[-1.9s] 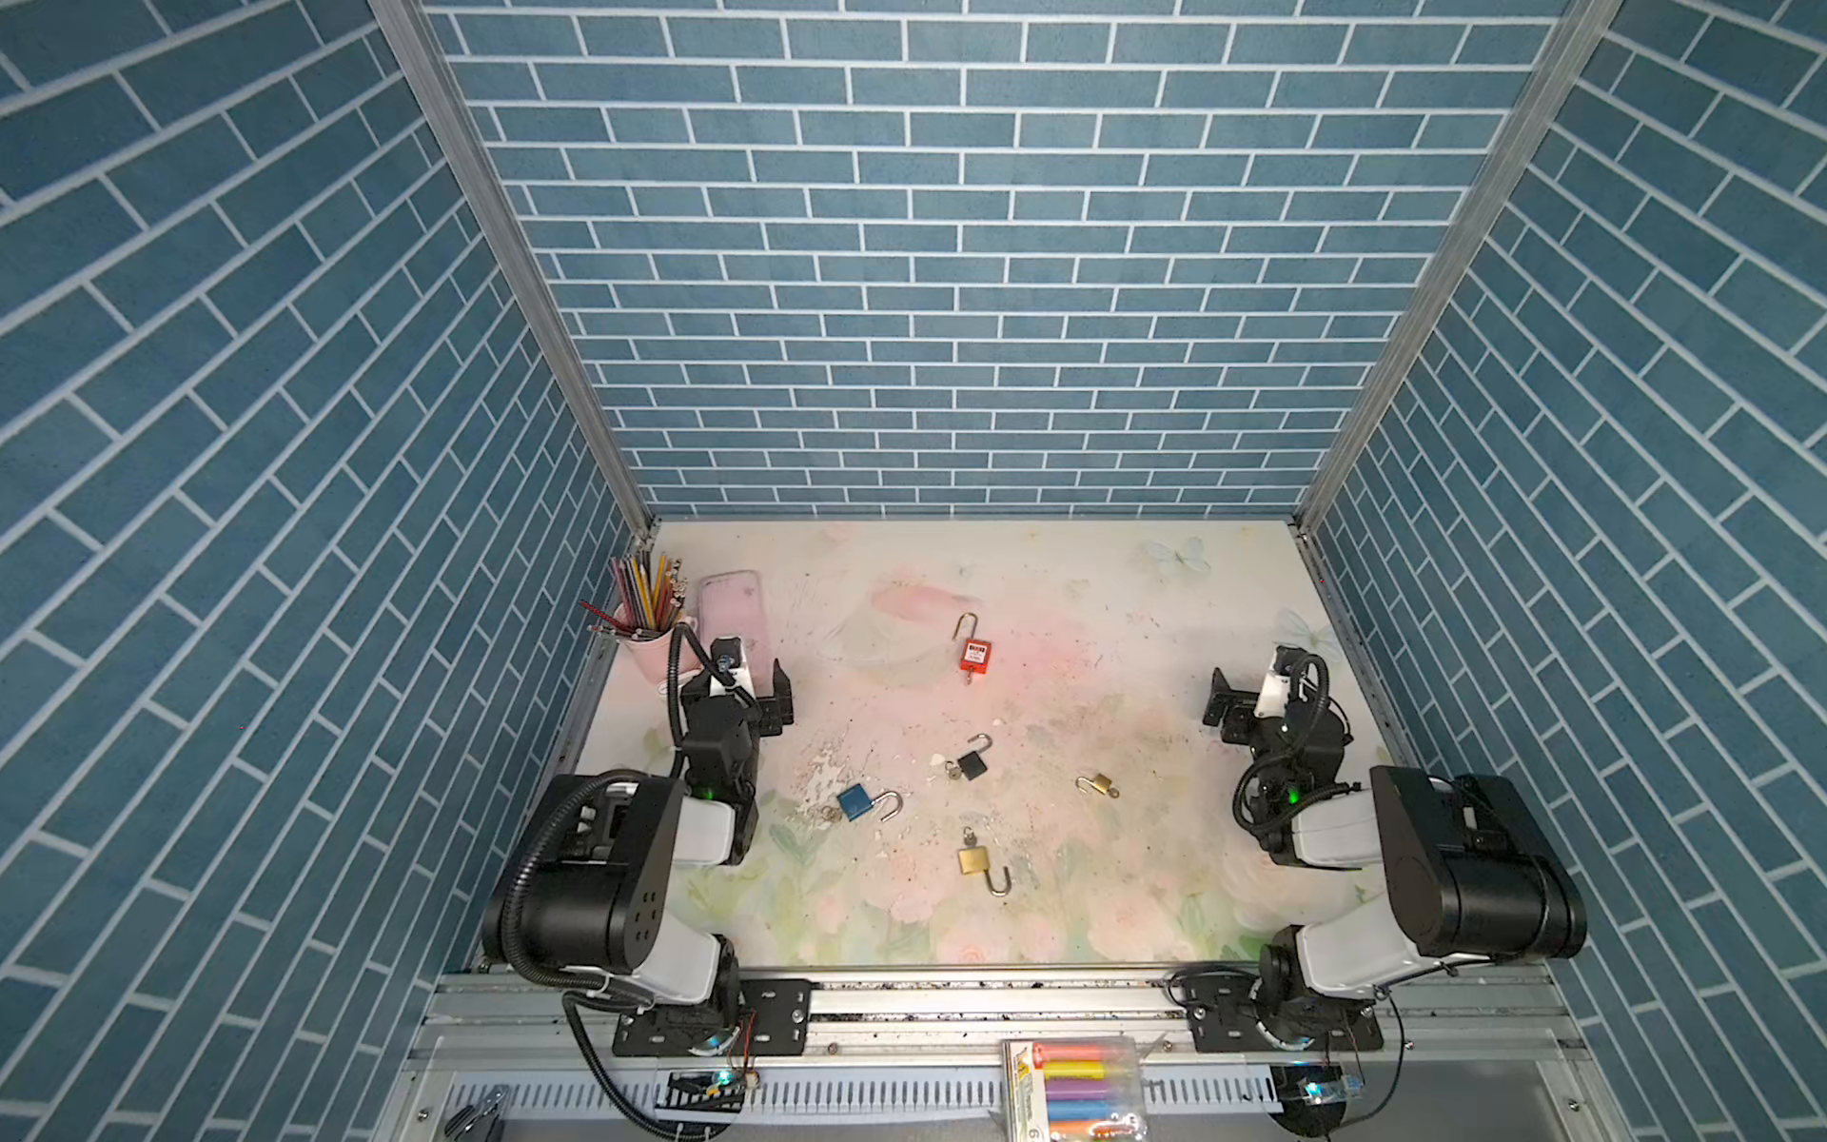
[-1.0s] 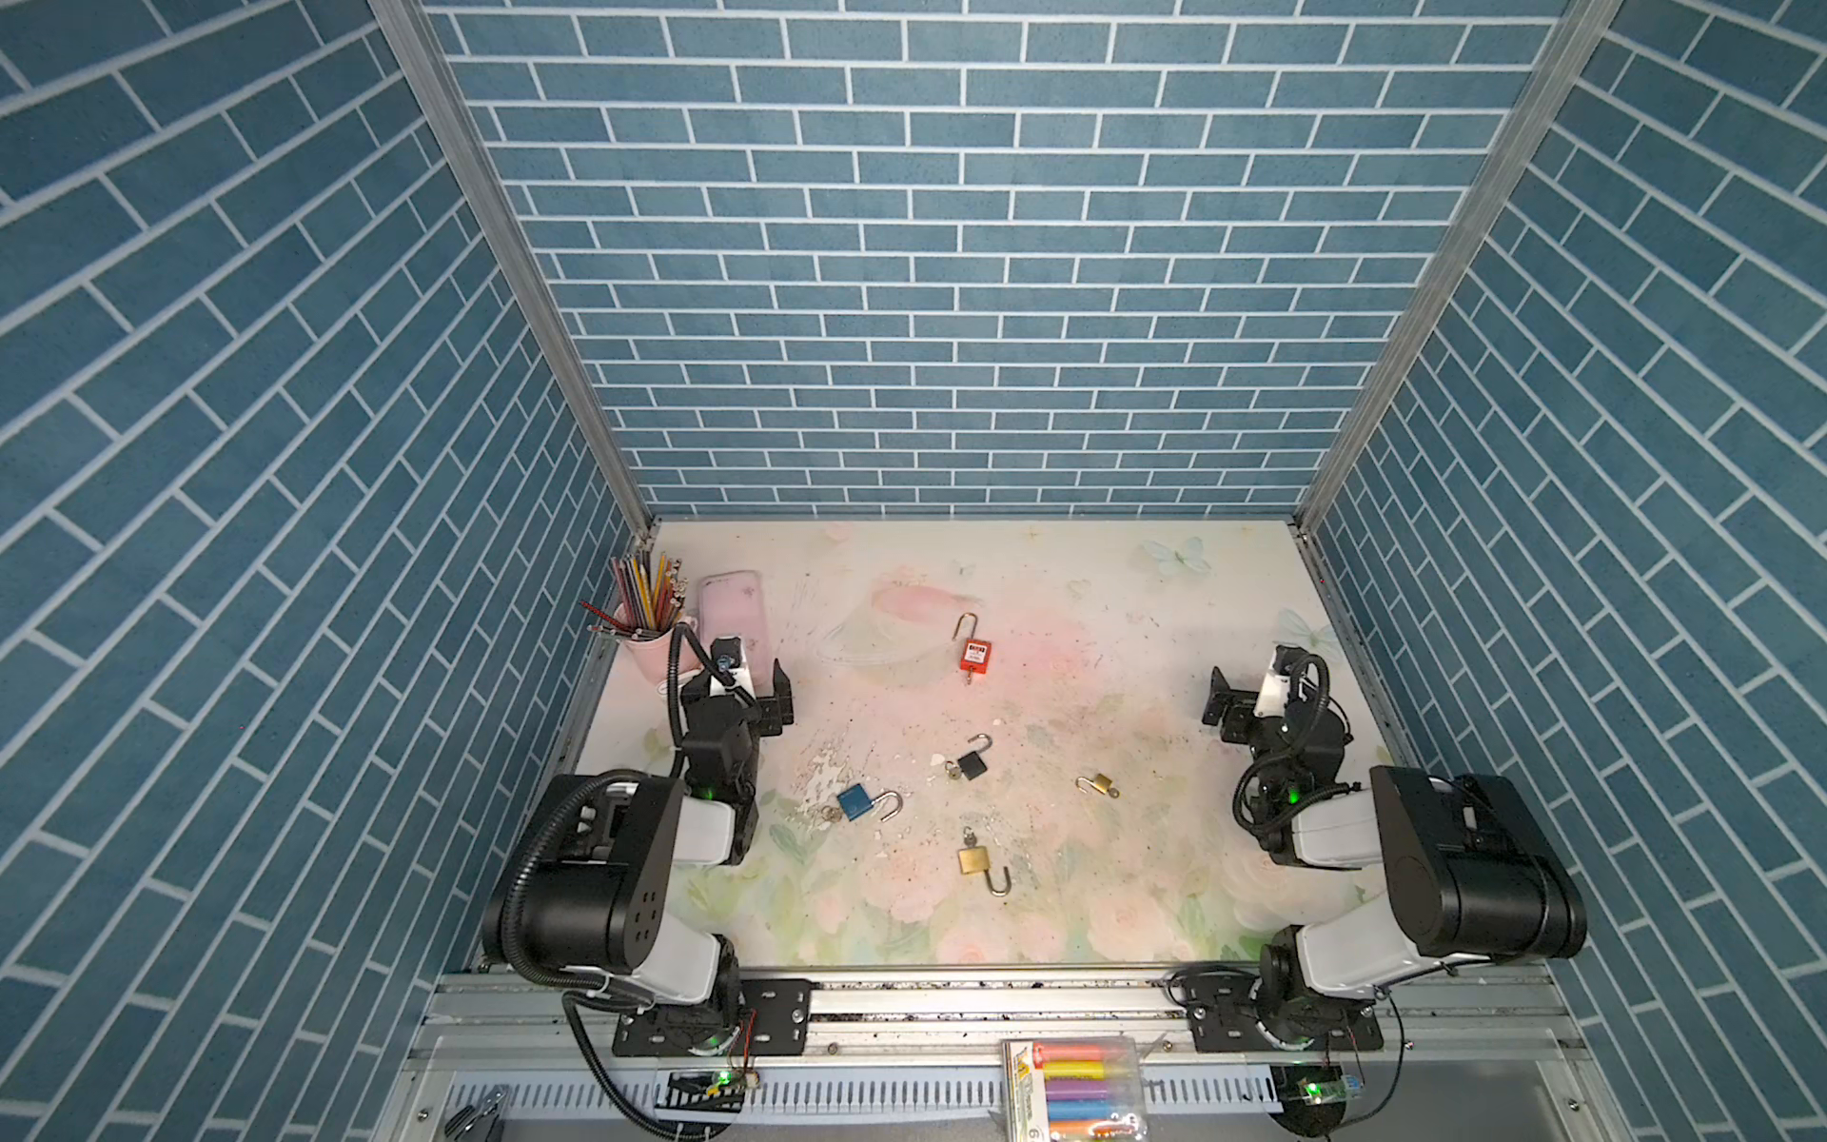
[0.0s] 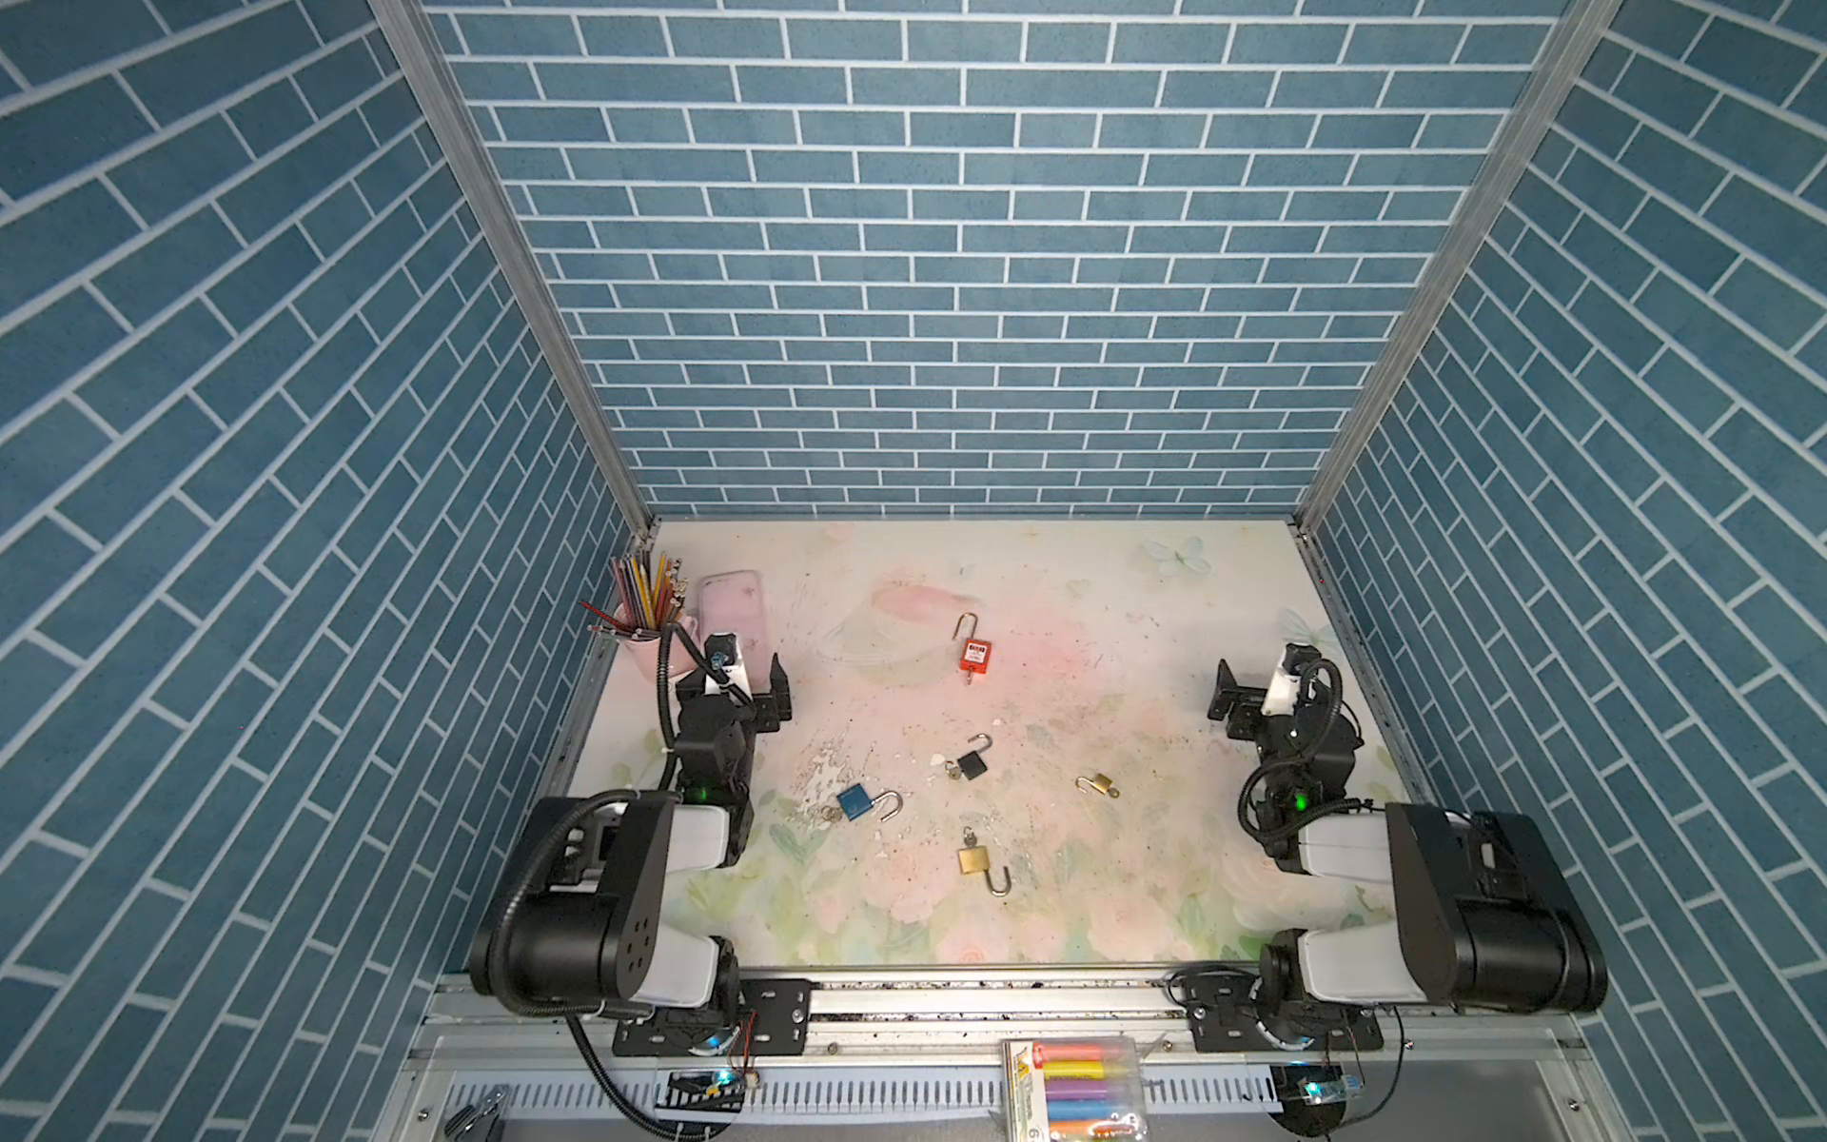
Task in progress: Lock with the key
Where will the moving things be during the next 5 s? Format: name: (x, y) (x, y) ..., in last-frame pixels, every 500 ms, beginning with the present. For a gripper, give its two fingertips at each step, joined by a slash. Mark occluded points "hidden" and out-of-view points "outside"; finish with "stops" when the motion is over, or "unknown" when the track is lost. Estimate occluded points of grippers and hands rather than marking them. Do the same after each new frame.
robot's left gripper: (712, 661)/(775, 658) (684, 572)/(758, 569) (644, 462)/(727, 455) (647, 489)/(709, 468) (772, 495)/(840, 479) (893, 578)/(958, 583) (936, 629)/(993, 639) (964, 621)/(1018, 630) (966, 638)/(1018, 648) (951, 648)/(1004, 659) (962, 651)/(999, 658)
robot's right gripper: (1224, 664)/(1297, 672) (1264, 593)/(1347, 602) (1302, 499)/(1387, 505) (1361, 537)/(1412, 575) (1294, 540)/(1348, 561) (1092, 610)/(1152, 601) (1017, 748)/(1066, 696) (1029, 726)/(1087, 684) (1065, 710)/(1129, 686) stops

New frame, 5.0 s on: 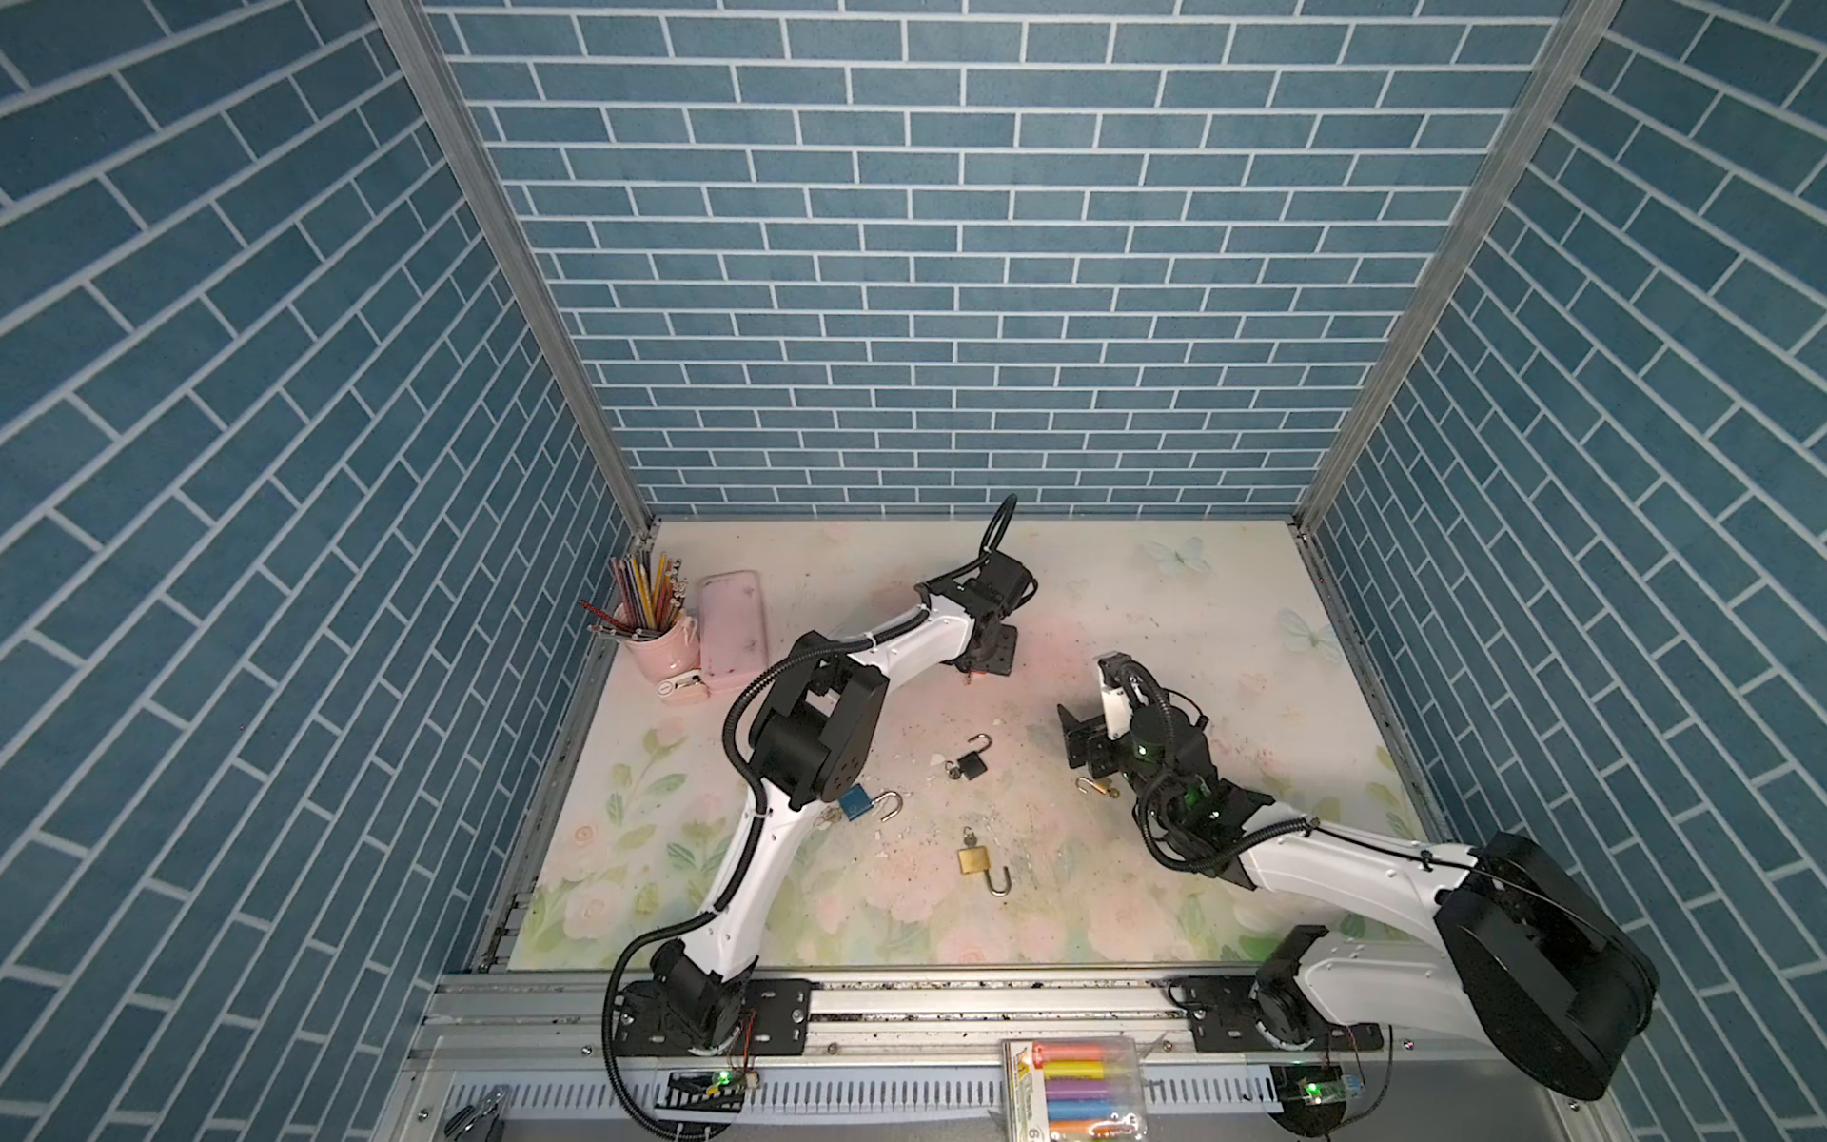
red padlock: hidden hidden (1013, 640) (1031, 694) (1033, 700) (1033, 696) stops
robot's left gripper: (962, 651)/(999, 658) (965, 661)/(990, 667) (997, 618)/(1017, 638) (1013, 700)/(1018, 733) (1020, 695)/(1025, 728) (1024, 692)/(1029, 726) stops
robot's right gripper: (1061, 708)/(1123, 686) (1083, 670)/(1148, 660) (1156, 616)/(1217, 628) (1092, 653)/(1129, 637) (1067, 690)/(1090, 671) (1061, 701)/(1071, 692) (1061, 697)/(1061, 696) (1058, 695)/(1059, 694) stops

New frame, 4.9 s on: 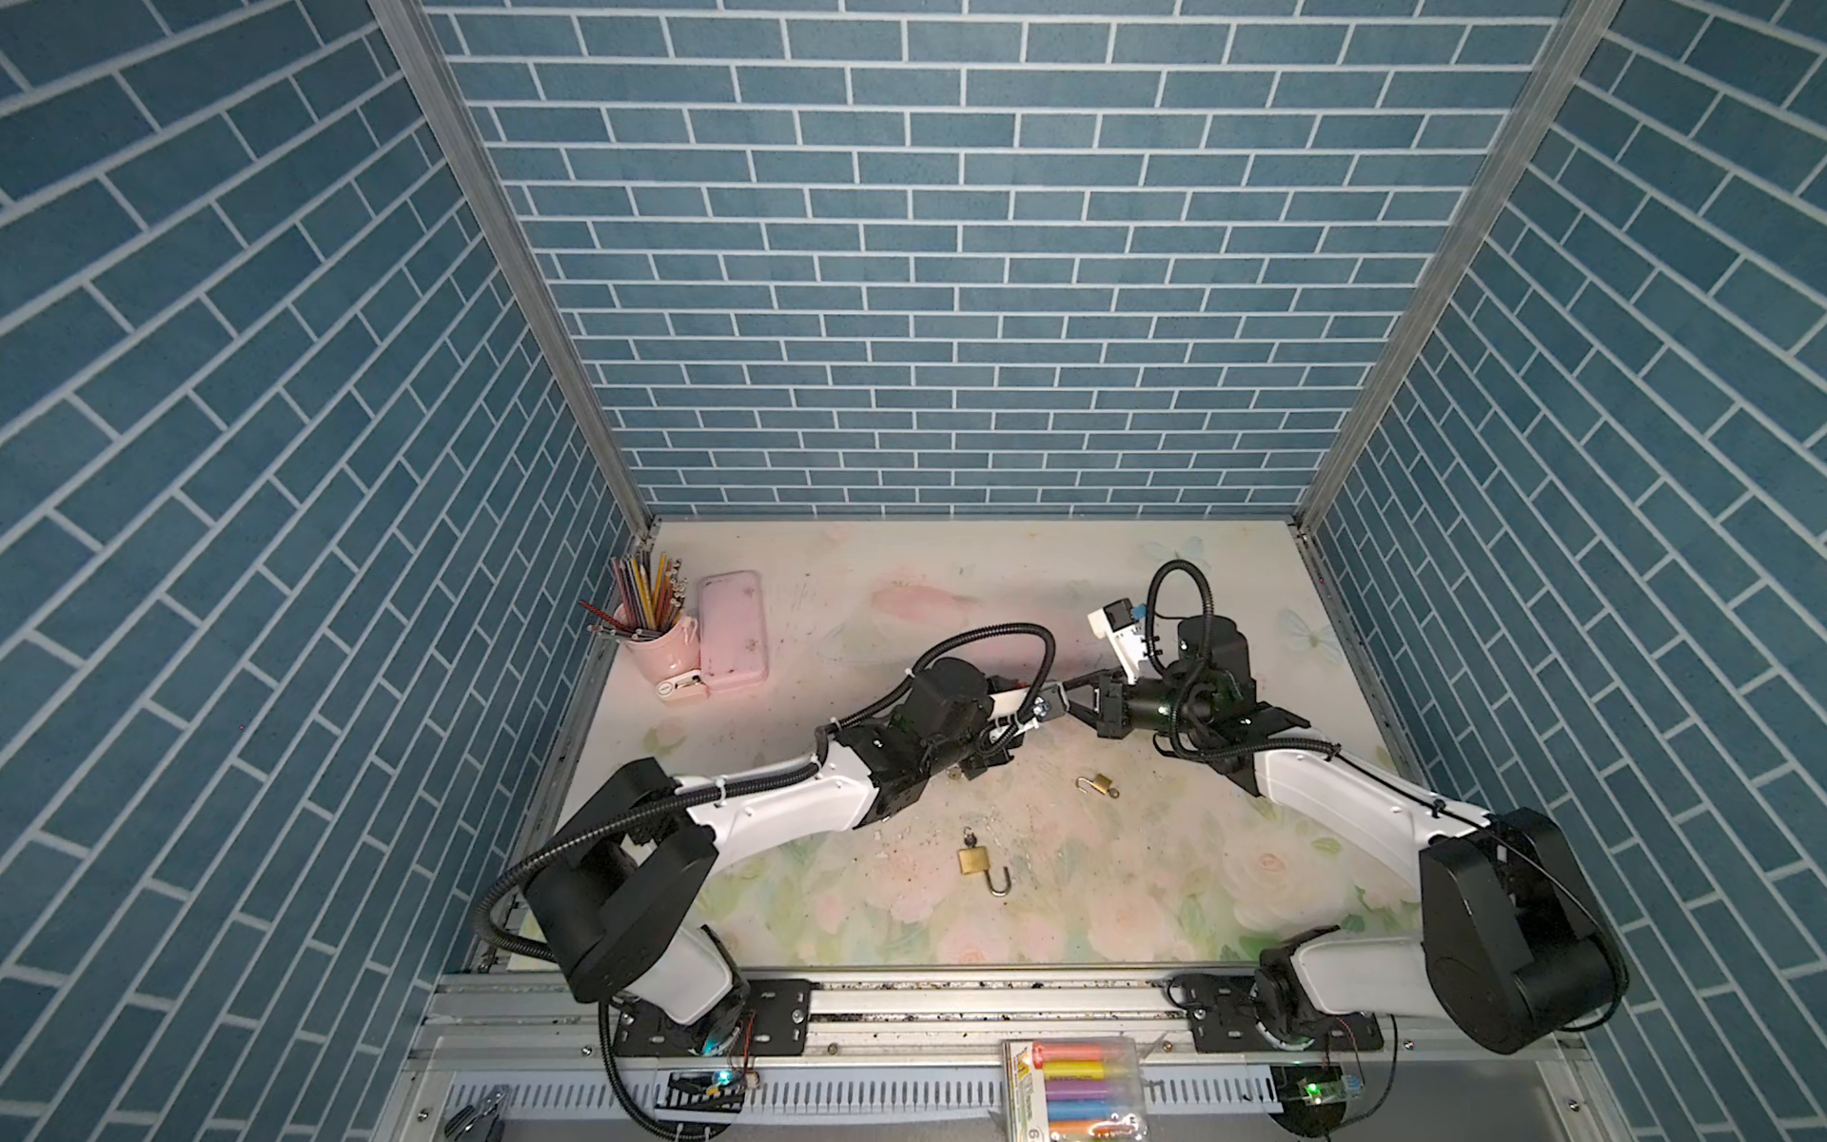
red padlock: (1039, 688) (1042, 671) (1031, 620) (1021, 604) (1013, 591) (1015, 593) (1013, 590) (1007, 597) (999, 620) (984, 637) (968, 650)
small silver key: hidden hidden hidden hidden (1016, 631) (1016, 631) (1013, 628) (1004, 633) (998, 652) (993, 663) (987, 673)
robot's left gripper: (1019, 684)/(1029, 714) (1032, 654)/(1049, 682) (1019, 620)/(1043, 637) (1002, 582)/(1021, 584) (1007, 588)/(1025, 588) (1011, 588)/(1029, 589) (1011, 590)/(1029, 590) (983, 590)/(1010, 586) (981, 619)/(1007, 611) (961, 645)/(981, 629) (949, 643)/(966, 624)
robot's right gripper: (1045, 696)/(1046, 695) (1050, 685)/(1067, 677) (1096, 688)/(1121, 662) (1071, 692)/(1091, 672) (1028, 657)/(1041, 638) (1007, 637)/(1015, 625) (998, 631)/(999, 630) (988, 628)/(989, 627) (993, 655)/(994, 655) (986, 686)/(987, 685) (988, 684)/(989, 683)

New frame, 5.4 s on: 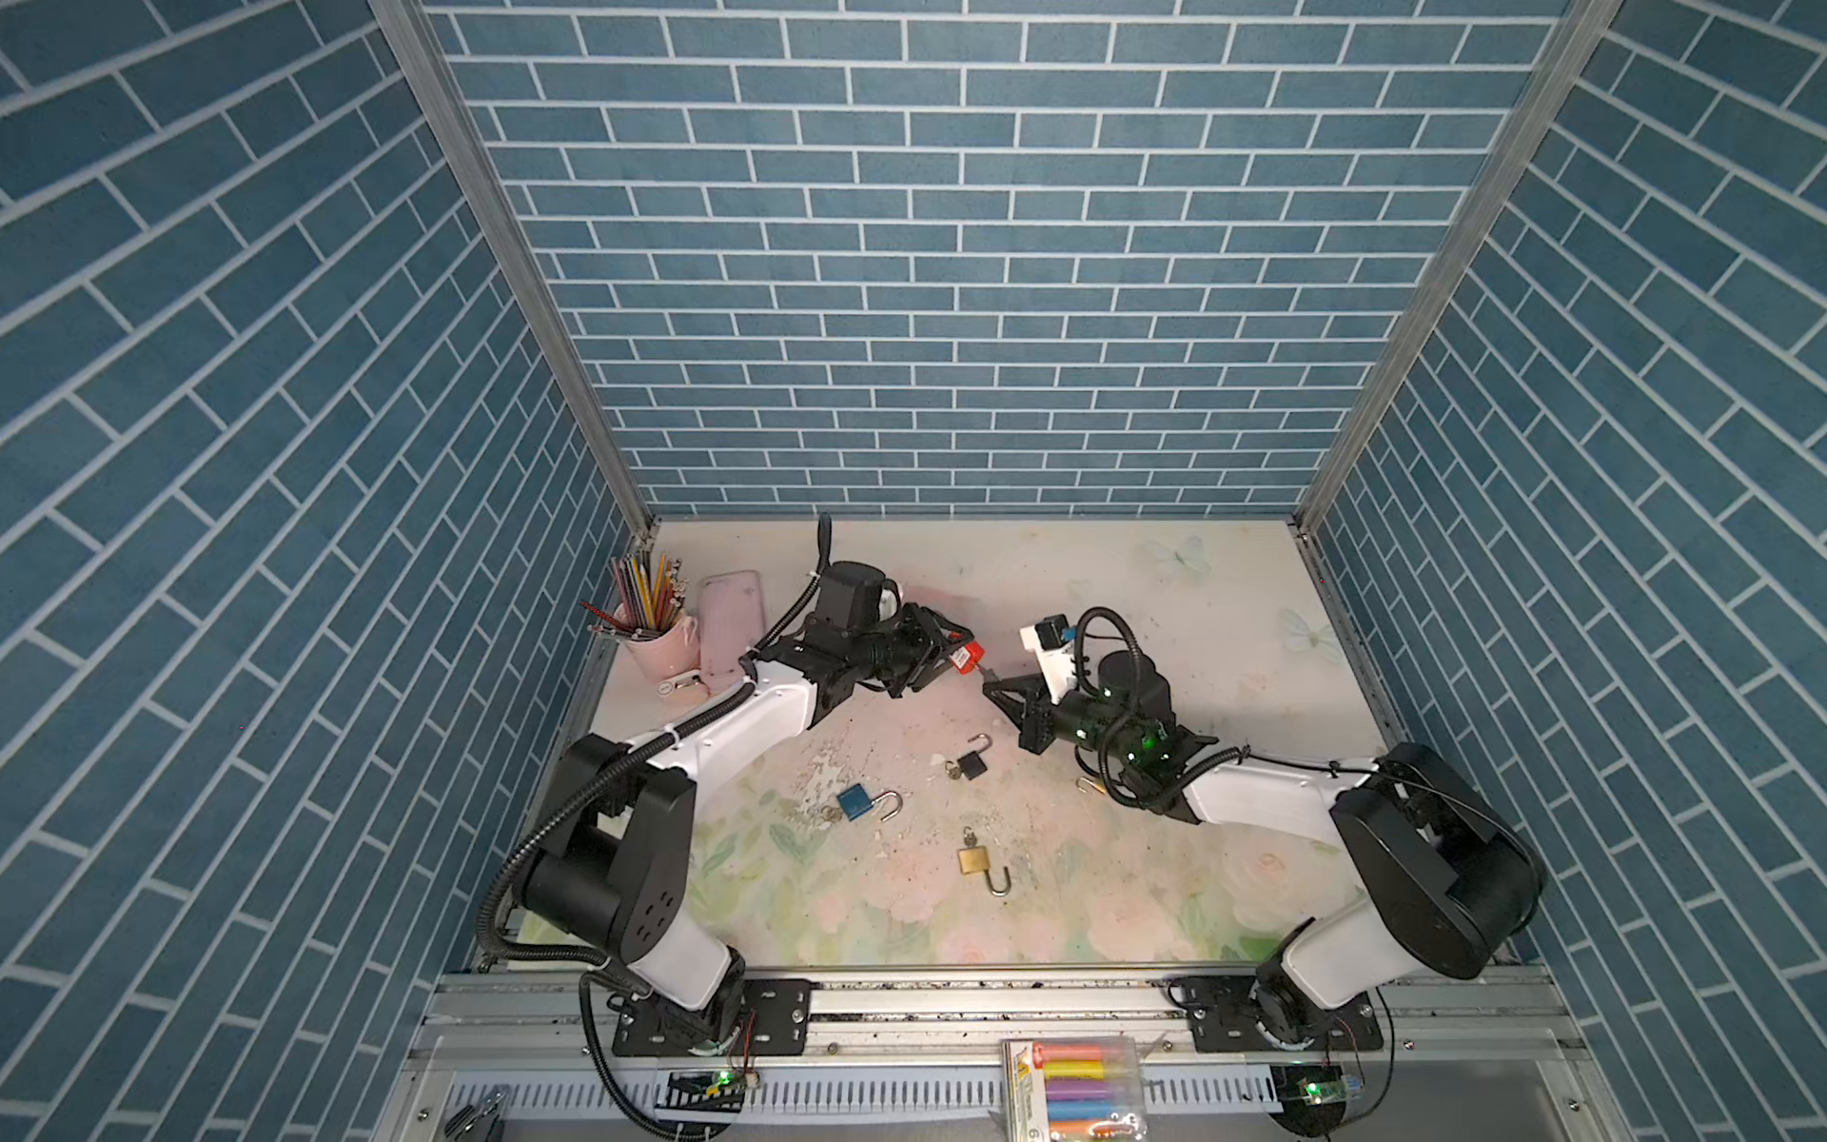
red padlock: (962, 654) (865, 580) hidden hidden hidden hidden (954, 648) hidden hidden hidden (954, 645)
small silver key: (985, 677) (982, 699) (1013, 688) (1028, 682) (1028, 682) (1028, 682) (1028, 682) (1028, 682) (1022, 678) (1006, 664) (991, 651)
robot's left gripper: (947, 649)/(962, 629) (854, 585)/(865, 564) (871, 547)/(893, 533) (937, 612)/(962, 617) (940, 631)/(964, 639) (939, 642)/(962, 651) (941, 641)/(965, 651) (941, 640)/(968, 650) (941, 614)/(973, 625) (850, 565)/(905, 574) (804, 583)/(871, 590)
robot's right gripper: (988, 688)/(989, 687) (988, 716)/(989, 715) (1018, 701)/(1019, 700) (1032, 696)/(1033, 695) (1031, 699)/(1032, 698) (1030, 701)/(1031, 701) (1031, 701)/(1032, 701) (1031, 701)/(1032, 700) (1031, 699)/(1032, 698) (1012, 672)/(1014, 672) (993, 660)/(995, 660)

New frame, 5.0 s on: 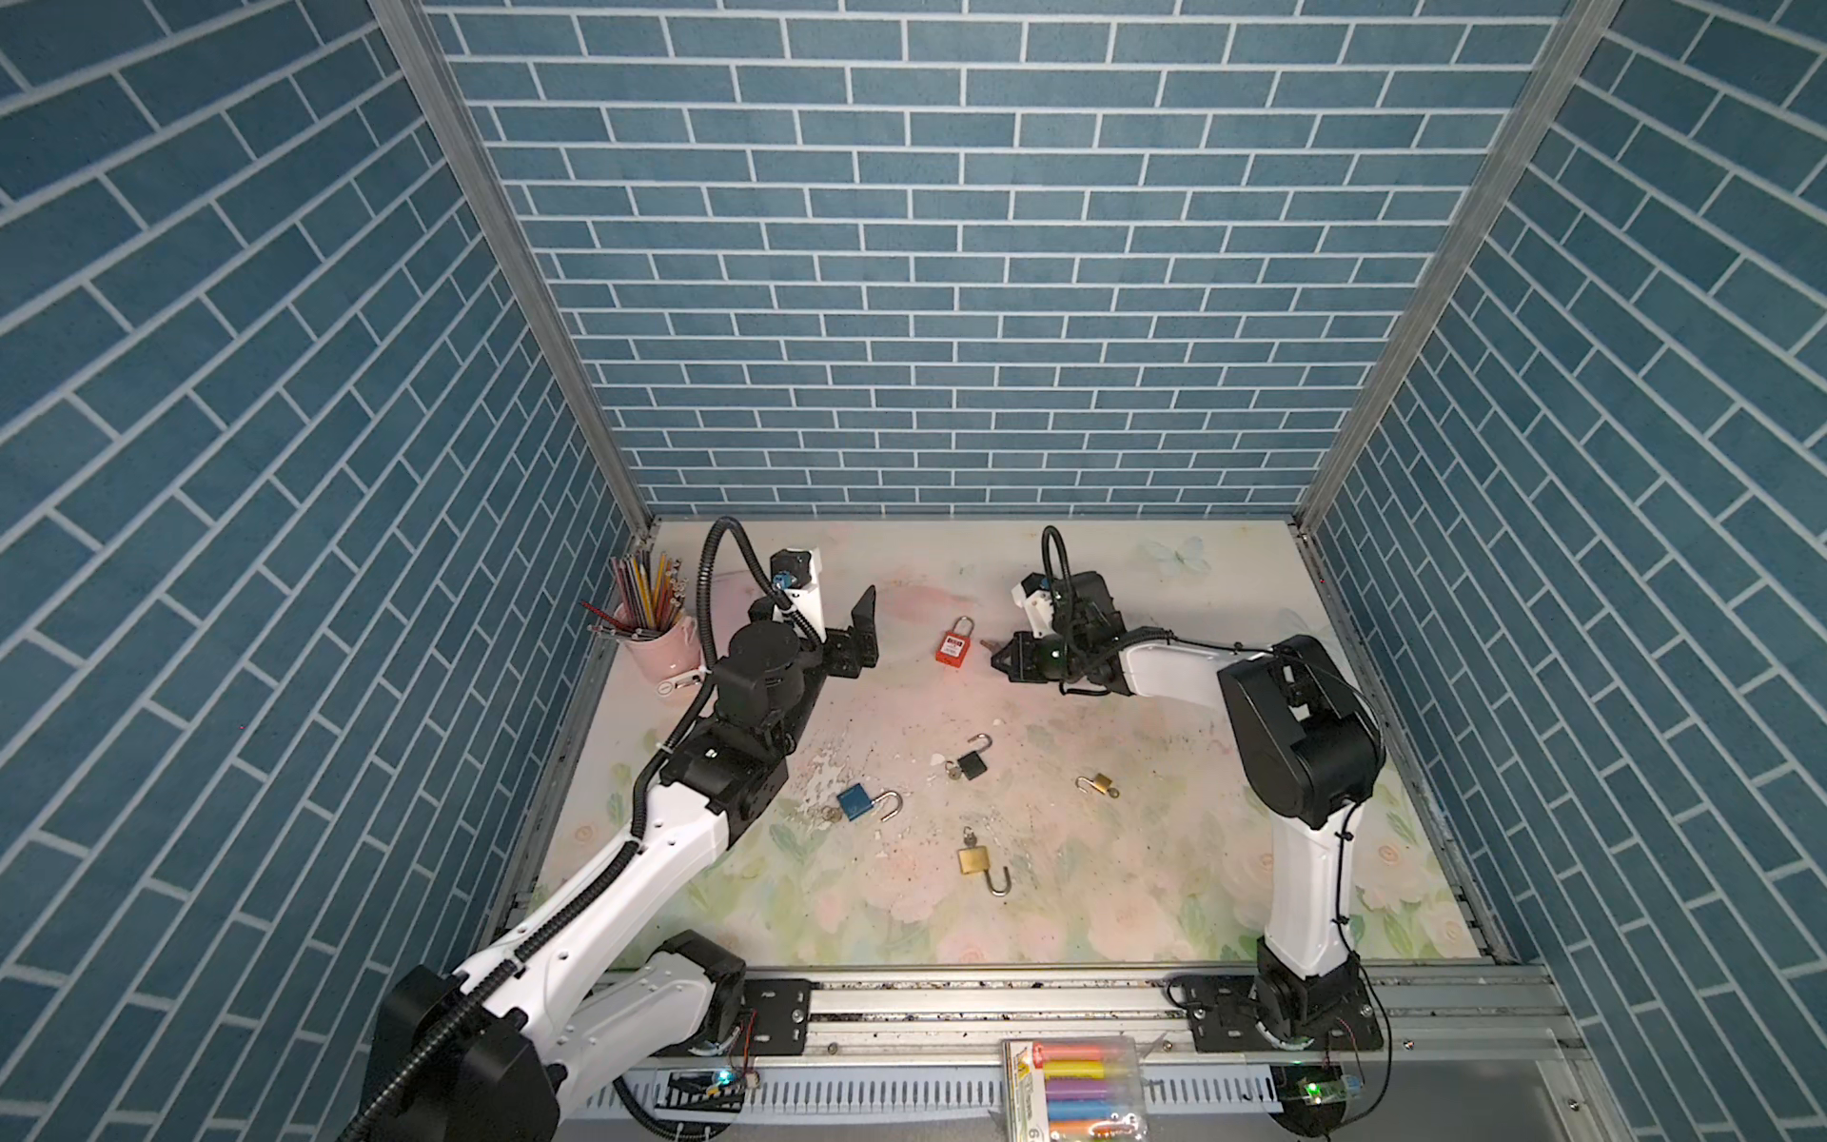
robot's left gripper: (804, 583)/(871, 590) (812, 583)/(879, 591) (815, 583)/(882, 591) (816, 583)/(883, 591) (814, 584)/(881, 591) (814, 594)/(880, 595) (907, 690)/(967, 713) (924, 759)/(977, 787) (951, 746)/(994, 777) (961, 752)/(987, 774) (963, 759)/(983, 775)
robot's right gripper: (993, 660)/(995, 660) (988, 658)/(991, 659) (981, 657)/(988, 659) (976, 653)/(983, 654) (974, 652)/(986, 654) (1016, 632)/(1050, 624) (1057, 707)/(1096, 700) (1025, 793)/(1060, 757) stops

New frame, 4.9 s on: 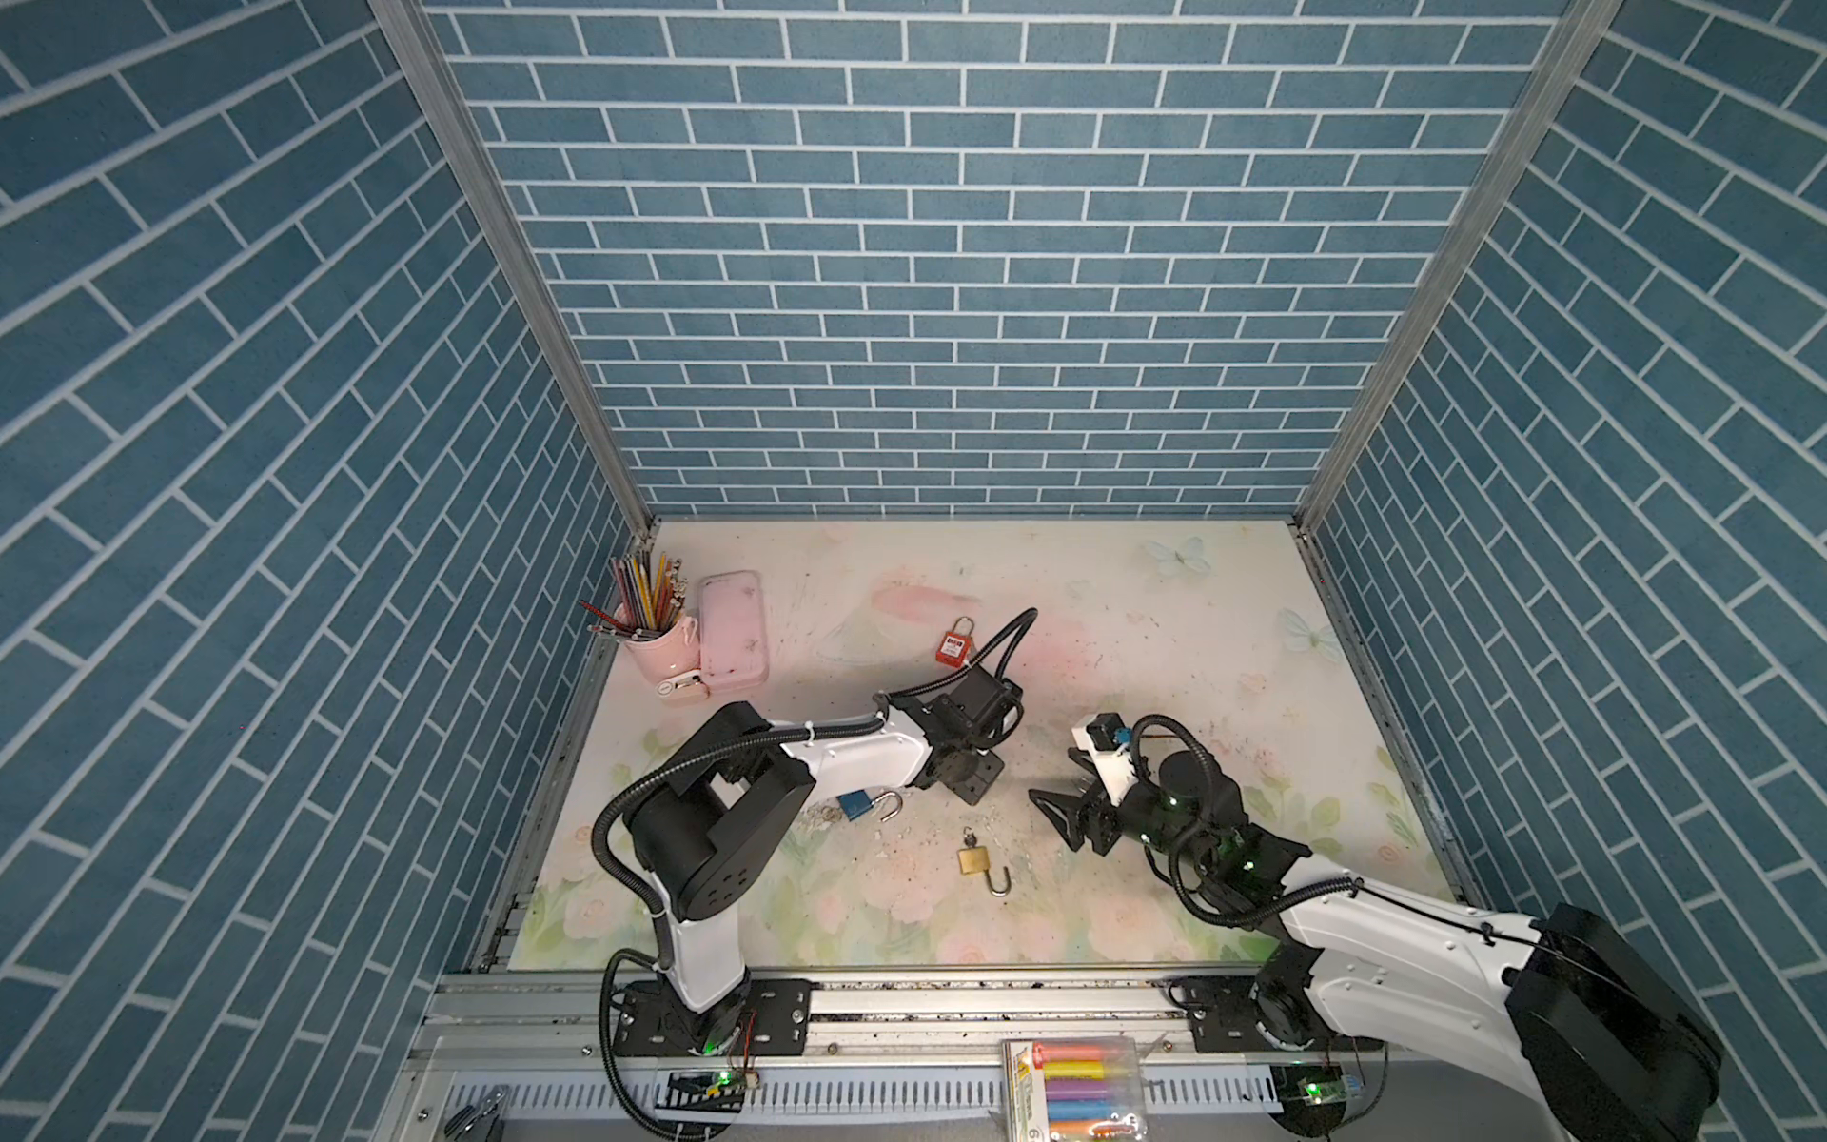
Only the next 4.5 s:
robot's left gripper: (963, 759)/(982, 775) (965, 761)/(982, 775) (980, 744)/(996, 761) (1016, 748)/(1023, 774) (1021, 749)/(1025, 775) (1021, 747)/(1025, 774) (1019, 745)/(1024, 772) (1019, 747)/(1025, 773) (1019, 744)/(1025, 770) (1014, 725)/(1022, 750)
robot's right gripper: (1030, 794)/(1067, 755) (1034, 787)/(1072, 751) (1077, 716)/(1126, 704) (1058, 706)/(1092, 698) (1045, 736)/(1068, 727) (1055, 725)/(1078, 715) (1055, 750)/(1066, 741) (1050, 749)/(1057, 742) (1050, 745)/(1052, 744) (1045, 728)/(1046, 727)

